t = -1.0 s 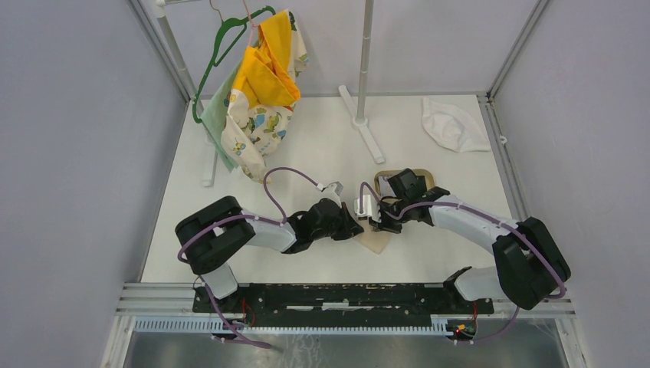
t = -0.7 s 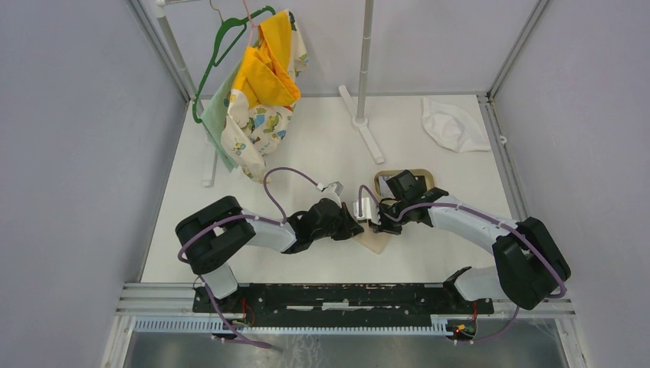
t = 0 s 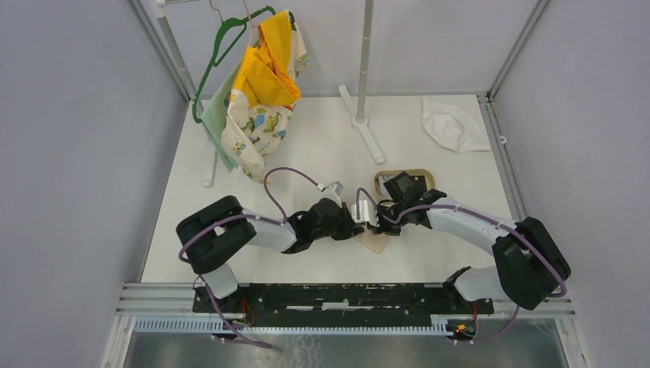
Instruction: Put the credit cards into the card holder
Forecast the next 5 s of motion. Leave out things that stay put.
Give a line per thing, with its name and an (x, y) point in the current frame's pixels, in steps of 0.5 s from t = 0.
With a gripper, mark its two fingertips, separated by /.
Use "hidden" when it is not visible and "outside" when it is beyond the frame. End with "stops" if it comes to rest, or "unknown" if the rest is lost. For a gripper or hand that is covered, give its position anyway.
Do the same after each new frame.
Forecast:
robot's left gripper: (363, 229)/(363, 229) (363, 229)/(363, 229) (363, 229)/(363, 229) (363, 229)/(363, 229) (363, 229)/(363, 229) (363, 229)/(363, 229) (363, 229)/(363, 229) (364, 230)/(364, 230) (363, 232)/(363, 232) (352, 230)/(353, 230) (329, 202)/(345, 212)
robot's right gripper: (373, 232)/(373, 232) (373, 228)/(373, 228) (373, 231)/(373, 231) (372, 230)/(372, 230) (373, 231)/(373, 231) (373, 231)/(373, 231) (373, 231)/(373, 231) (374, 232)/(374, 232) (374, 231)/(374, 231) (383, 225)/(382, 205) (399, 181)/(418, 153)

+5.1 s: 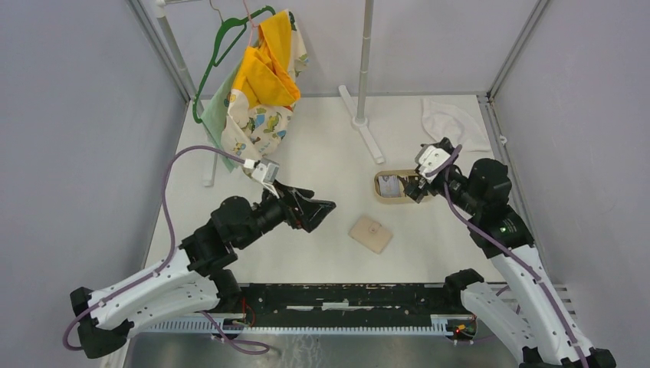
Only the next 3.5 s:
robot's left gripper: (315, 192)/(334, 202) (283, 192)/(303, 201) (277, 194)/(297, 202) stops

